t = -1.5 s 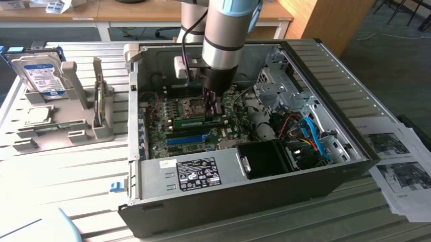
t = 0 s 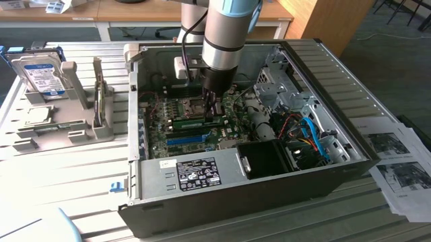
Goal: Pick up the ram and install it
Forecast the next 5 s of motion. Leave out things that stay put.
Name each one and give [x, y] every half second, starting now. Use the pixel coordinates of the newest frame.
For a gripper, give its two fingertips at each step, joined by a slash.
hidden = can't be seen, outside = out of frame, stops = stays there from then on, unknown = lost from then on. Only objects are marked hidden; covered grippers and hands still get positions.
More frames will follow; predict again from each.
black robot gripper: [209, 122]/[208, 118] [209, 122]/[208, 118] [209, 122]/[208, 118] [209, 121]/[208, 117] [209, 119]/[209, 116] [210, 117]/[209, 114] [210, 115]/[209, 112] [210, 113]/[210, 110] [211, 111]/[210, 108] [211, 109]/[210, 105] [211, 106]/[211, 103]

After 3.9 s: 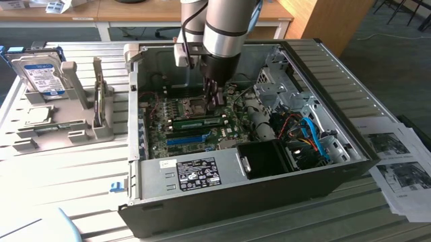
black robot gripper: [211, 112]/[210, 108] [211, 109]/[210, 106] [211, 107]/[211, 103] [211, 104]/[211, 101] [211, 101]/[211, 98] [212, 99]/[211, 95] [213, 97]/[212, 93] [213, 94]/[212, 91] [213, 91]/[213, 88] [214, 89]/[213, 86] [214, 87]/[214, 84]

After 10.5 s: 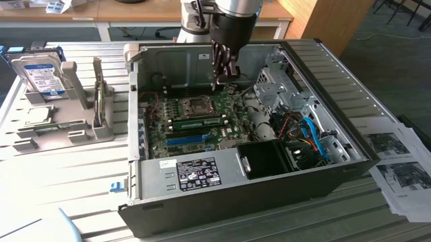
black robot gripper: [222, 83]/[221, 80] [224, 83]/[223, 80] [226, 83]/[225, 80] [228, 83]/[227, 80] [230, 83]/[229, 80] [232, 83]/[232, 79] [235, 83]/[234, 79] [237, 83]/[236, 79] [237, 83]/[236, 80] [236, 84]/[236, 81] [236, 87]/[235, 84]

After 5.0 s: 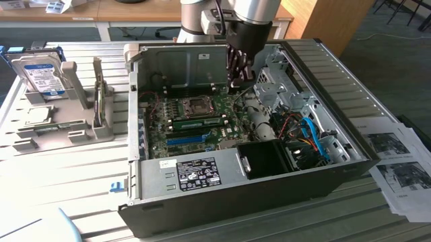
black robot gripper: [236, 87]/[235, 84] [235, 90]/[234, 87] [234, 93]/[233, 90] [234, 95]/[233, 92] [233, 98]/[233, 94] [233, 100]/[232, 97] [232, 103]/[232, 99] [232, 105]/[231, 102] [231, 107]/[230, 104] stops

